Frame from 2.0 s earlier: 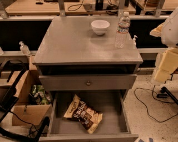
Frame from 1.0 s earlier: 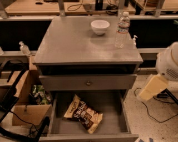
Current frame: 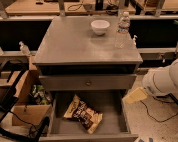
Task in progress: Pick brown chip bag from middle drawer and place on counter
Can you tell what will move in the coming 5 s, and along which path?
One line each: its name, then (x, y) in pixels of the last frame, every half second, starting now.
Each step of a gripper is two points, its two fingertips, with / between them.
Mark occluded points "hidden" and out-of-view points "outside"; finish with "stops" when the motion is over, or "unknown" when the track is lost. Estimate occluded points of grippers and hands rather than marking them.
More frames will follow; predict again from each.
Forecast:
robot gripper: (124, 101)/(149, 71) (115, 105)/(137, 77) (104, 109)/(124, 84) (98, 111)/(115, 89) (95, 112)/(113, 91) (89, 115)/(105, 96) (83, 118)/(97, 100) (79, 119)/(92, 102) (77, 118)/(87, 105) (77, 116)/(84, 107) (77, 115)/(82, 109)

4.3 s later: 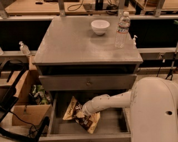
brown chip bag: (82, 115) (82, 115) (82, 116) (84, 110) (86, 101) (87, 90) (87, 80) (86, 70) (81, 57) (70, 50) (62, 38)
robot gripper: (77, 116)/(84, 107) (77, 116)/(83, 108) (77, 115)/(81, 110) (79, 110)/(83, 105) (80, 100)/(84, 95) (80, 89)/(84, 84) (80, 78)/(84, 73) (79, 67)/(83, 62) (74, 55)/(78, 50) (63, 48)/(67, 44) (55, 37)/(59, 32)

